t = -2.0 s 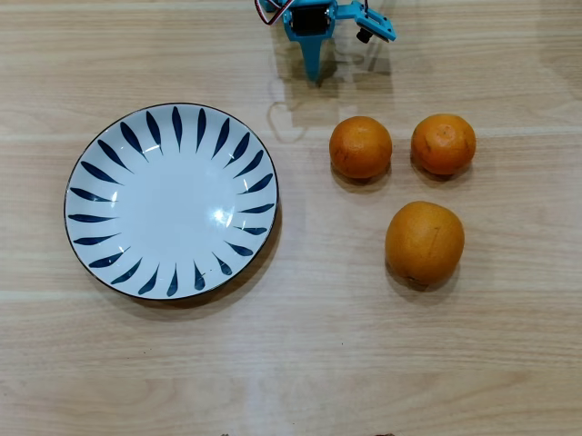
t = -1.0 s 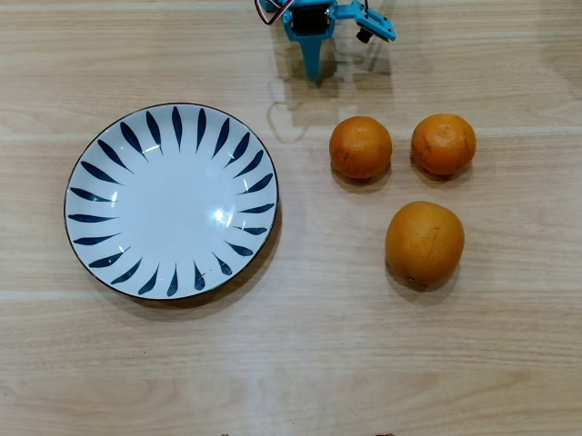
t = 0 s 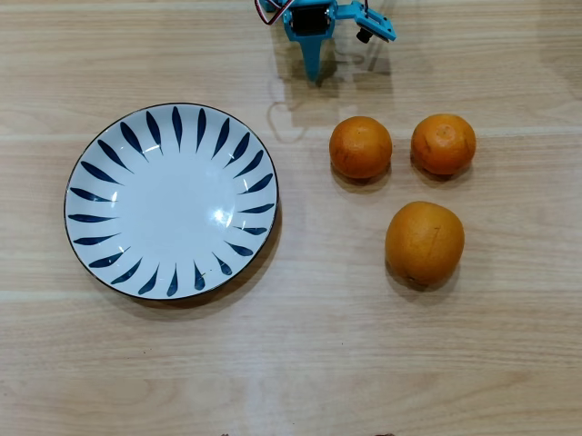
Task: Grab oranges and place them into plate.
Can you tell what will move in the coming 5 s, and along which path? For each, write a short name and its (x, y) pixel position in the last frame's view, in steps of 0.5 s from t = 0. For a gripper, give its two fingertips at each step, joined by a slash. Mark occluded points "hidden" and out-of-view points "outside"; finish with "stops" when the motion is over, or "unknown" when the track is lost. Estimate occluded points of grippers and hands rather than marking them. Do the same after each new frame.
gripper: (314, 79)/(314, 79) (314, 79)/(314, 79) (315, 61)/(315, 61) (352, 77)/(352, 77) (359, 81)/(361, 90) (360, 88)/(370, 132) (358, 98)/(357, 146) (369, 126)/(362, 172) (380, 113)/(354, 171) (381, 93)/(353, 148) (381, 119)/(355, 169)

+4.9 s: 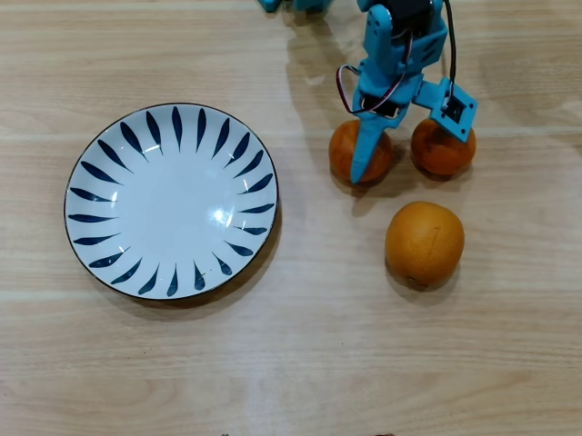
small orange: (360, 151) (361, 147) (363, 142) (364, 138) (289, 151) (214, 165) (190, 179) (197, 190) stops
gripper: (383, 116)/(356, 170) (379, 124)/(359, 159) (380, 124)/(361, 159) (383, 121)/(362, 155) (278, 130)/(244, 155) (213, 166)/(170, 177) (227, 159)/(148, 177) (306, 137)/(271, 157) (392, 137)/(366, 149) (469, 184)/(413, 208) (462, 226)/(409, 244)

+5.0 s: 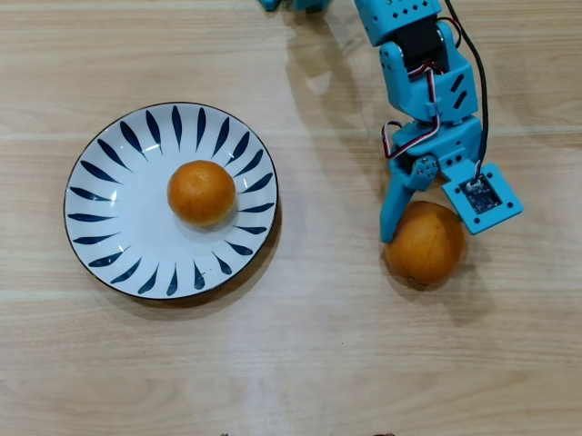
large orange: (425, 243) (432, 260) (431, 261) (408, 245) (283, 188) (147, 131) (143, 147) (154, 140) (159, 136) stops
gripper: (462, 226)/(409, 244) (470, 251)/(417, 268) (468, 253)/(421, 268) (459, 248)/(410, 267) (361, 192)/(312, 203) (163, 134)/(106, 126) (175, 128)/(110, 120) (225, 124)/(187, 124) (385, 74)/(362, 82) (453, 89)/(427, 99) (471, 118)/(427, 133)

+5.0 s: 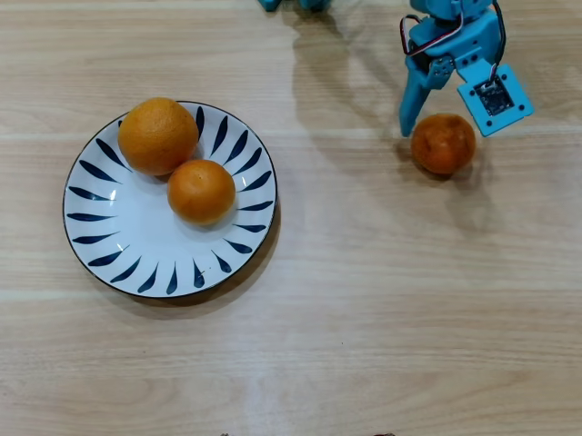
small orange: (443, 144) (443, 144) (437, 149) (434, 153) (434, 154) (404, 159) (329, 171) (245, 185) (164, 222) (142, 236) (144, 228)
gripper: (471, 118)/(427, 133) (484, 121)/(431, 135) (488, 139)/(436, 153) (476, 151)/(428, 162) (473, 155)/(434, 163) (470, 159)/(433, 169) (416, 187)/(376, 203) (273, 193)/(233, 204) (180, 241)/(136, 250) (173, 247)/(129, 254) (174, 246)/(110, 252)

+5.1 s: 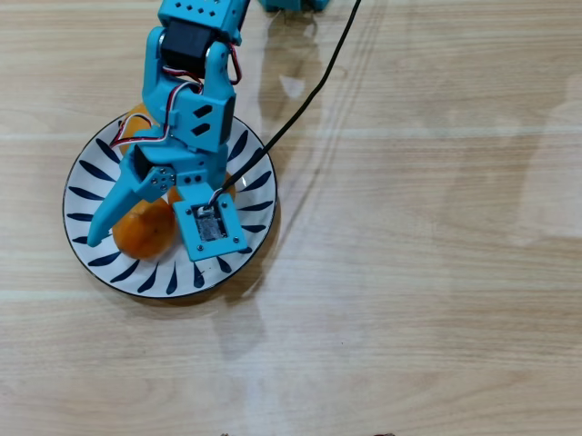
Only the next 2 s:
gripper: (179, 248)/(115, 254) (244, 192)/(243, 192) (307, 103)/(307, 103) (312, 96)/(312, 96) (318, 93)/(318, 93)

